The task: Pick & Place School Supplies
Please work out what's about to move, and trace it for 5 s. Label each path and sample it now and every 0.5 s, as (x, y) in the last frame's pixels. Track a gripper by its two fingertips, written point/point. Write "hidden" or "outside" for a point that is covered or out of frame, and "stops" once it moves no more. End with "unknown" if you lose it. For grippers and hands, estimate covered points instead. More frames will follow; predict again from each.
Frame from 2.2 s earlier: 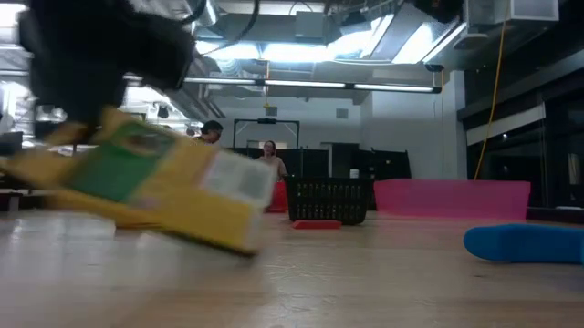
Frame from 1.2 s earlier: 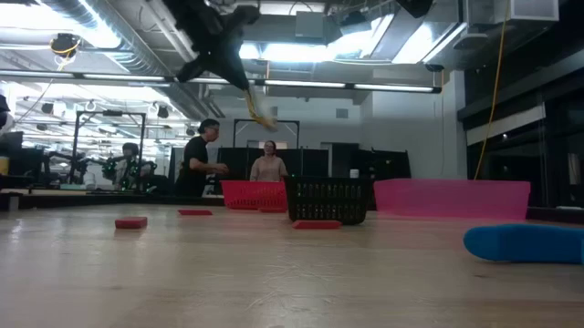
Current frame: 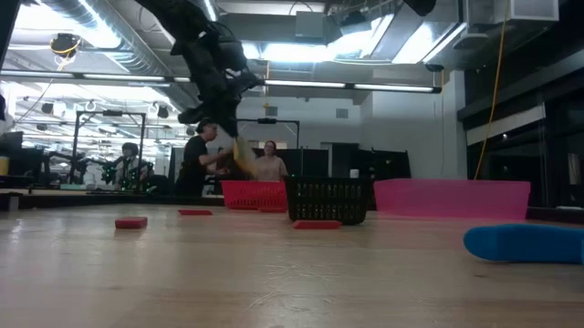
yellow crayon package: (245, 158) (235, 162) (226, 174) (225, 174) (225, 174) (225, 174) (241, 171) (253, 170) (240, 174) stops
robot's left gripper: (235, 138)/(235, 138) (226, 144)/(226, 144) (224, 145)/(227, 144) (218, 147)/(227, 145) (201, 142)/(210, 141) (195, 161)/(195, 161) (203, 173)/(203, 173) (228, 163)/(228, 163) (231, 160)/(231, 160) (238, 163)/(238, 163) (265, 174)/(265, 174)

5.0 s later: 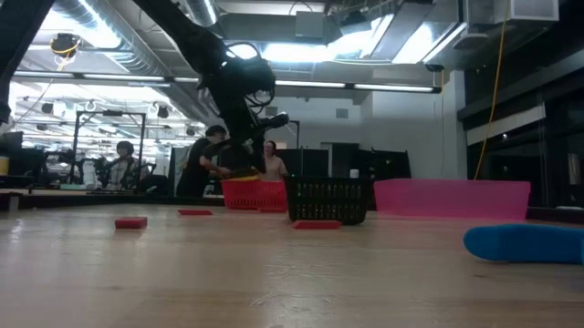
red eraser: (194, 212) (194, 212) (194, 212) (194, 212) (194, 212) (194, 212) (194, 211) (193, 208) (225, 186) (260, 166) (295, 152)
robot's left gripper: (264, 174)/(264, 174) (253, 173)/(253, 173) (265, 160)/(265, 160) (197, 144)/(197, 144) (191, 181)/(191, 181) (190, 208)/(190, 209) (198, 208)/(199, 209) (194, 210)/(195, 211) (190, 219)/(191, 220) (287, 146)/(287, 144) (312, 155)/(312, 154)

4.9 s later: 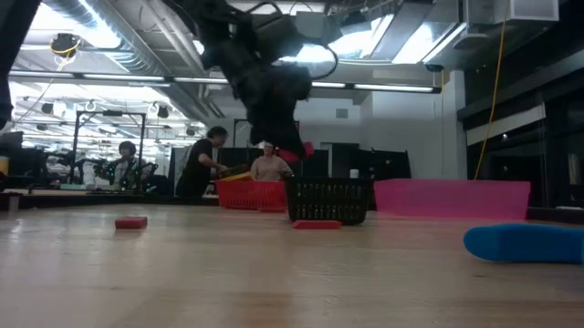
red eraser: (272, 210) (272, 210) (272, 210) (272, 210) (272, 210) (272, 210) (272, 210) (272, 210) (272, 210) (273, 210) (282, 160)
robot's left gripper: (302, 157)/(302, 156) (318, 170)/(320, 167) (315, 162)/(319, 154) (286, 168)/(293, 165) (273, 180)/(273, 180) (272, 198)/(273, 199) (275, 203)/(276, 204) (271, 204)/(273, 205) (270, 210)/(271, 211) (269, 214)/(270, 215) (272, 189)/(272, 189)

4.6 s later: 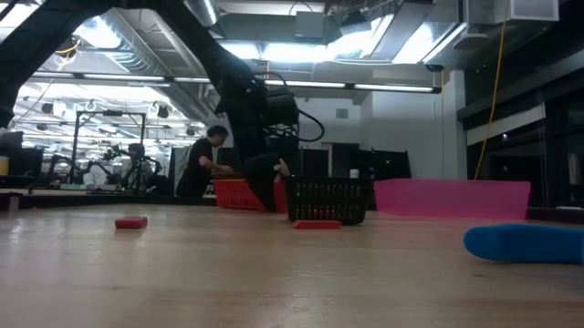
red eraser: (273, 210) (284, 147) (305, 153) (320, 159) hidden hidden hidden hidden hidden hidden hidden
robot's left gripper: (269, 215)/(270, 216) (274, 168)/(274, 168) (308, 154)/(308, 153) (320, 164)/(322, 160) (236, 152)/(243, 148) (143, 129)/(169, 126) (135, 195)/(174, 187) (128, 200)/(169, 193) (128, 208)/(168, 201) stops

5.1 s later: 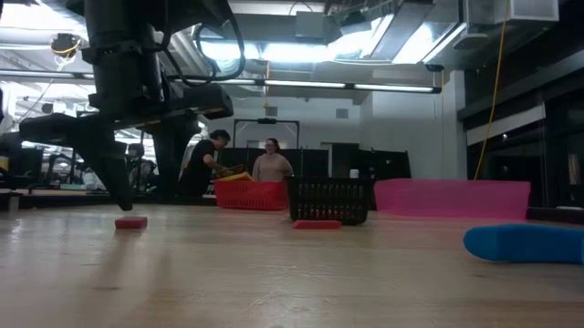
red eraser: (130, 222) (130, 222) (116, 221) (102, 222) (108, 223) (108, 223) (105, 222) (94, 216) (179, 199) (264, 182) hidden
robot's left gripper: (128, 209)/(167, 202) (127, 219)/(166, 212) (95, 222)/(134, 220) (98, 222)/(132, 220) (105, 210)/(133, 208) (112, 209)/(139, 206) (103, 219)/(130, 217) (87, 220)/(112, 221) (149, 186)/(151, 186) (314, 148)/(315, 146) (309, 172)/(325, 154)

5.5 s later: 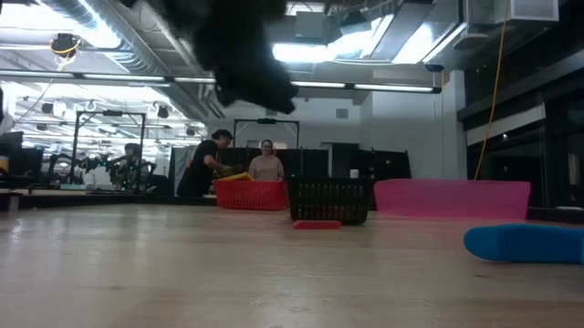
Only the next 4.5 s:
robot's left gripper: (290, 113)/(293, 99) (315, 175)/(315, 176) (336, 195)/(336, 195) (324, 202)/(324, 202) (327, 213)/(328, 215) (326, 207)/(328, 211) (326, 206)/(328, 211) (323, 202)/(327, 210) (319, 204)/(323, 211) (319, 211)/(323, 218)

